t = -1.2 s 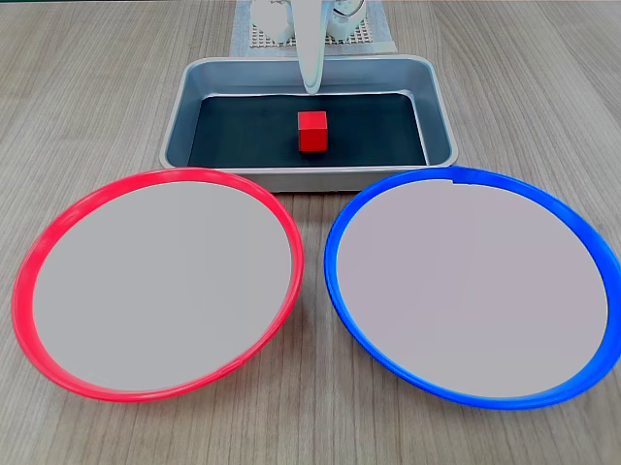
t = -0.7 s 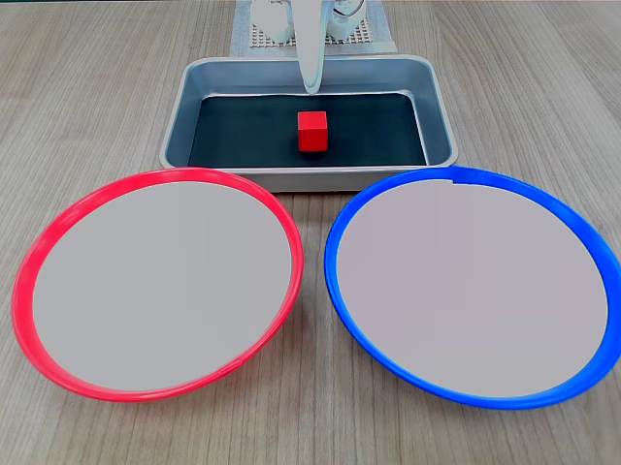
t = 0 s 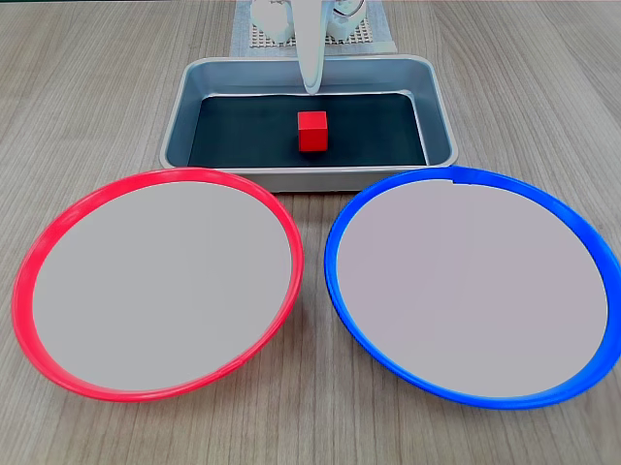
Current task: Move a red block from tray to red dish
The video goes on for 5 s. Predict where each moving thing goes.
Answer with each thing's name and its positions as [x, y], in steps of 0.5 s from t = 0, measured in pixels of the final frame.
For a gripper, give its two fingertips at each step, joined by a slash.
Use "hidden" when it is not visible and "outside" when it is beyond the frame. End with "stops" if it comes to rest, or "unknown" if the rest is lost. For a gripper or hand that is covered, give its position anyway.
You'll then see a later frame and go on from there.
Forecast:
red block: [312, 131] [312, 131] [312, 131] [312, 131] [312, 131] [308, 132] [300, 128] [299, 112] [244, 31] [132, 91] [134, 232]
white robot gripper: [312, 93]/[310, 85] outside outside [268, 35]/[338, 27] [265, 109]/[345, 91] [275, 132]/[337, 123] [278, 131]/[319, 128] [279, 114]/[319, 115] [294, 52]/[338, 58] outside [158, 199]/[159, 215]

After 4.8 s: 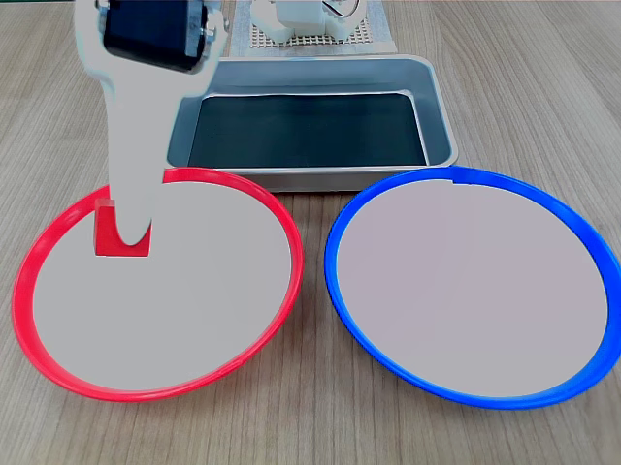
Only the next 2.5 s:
red block: [123, 228] [151, 238] [179, 249] [196, 255] stops
white robot gripper: [129, 223]/[131, 243] [202, 164]/[202, 173] [275, 106]/[274, 102] [314, 96]/[311, 87] [309, 93]/[307, 85] [309, 93]/[307, 85]

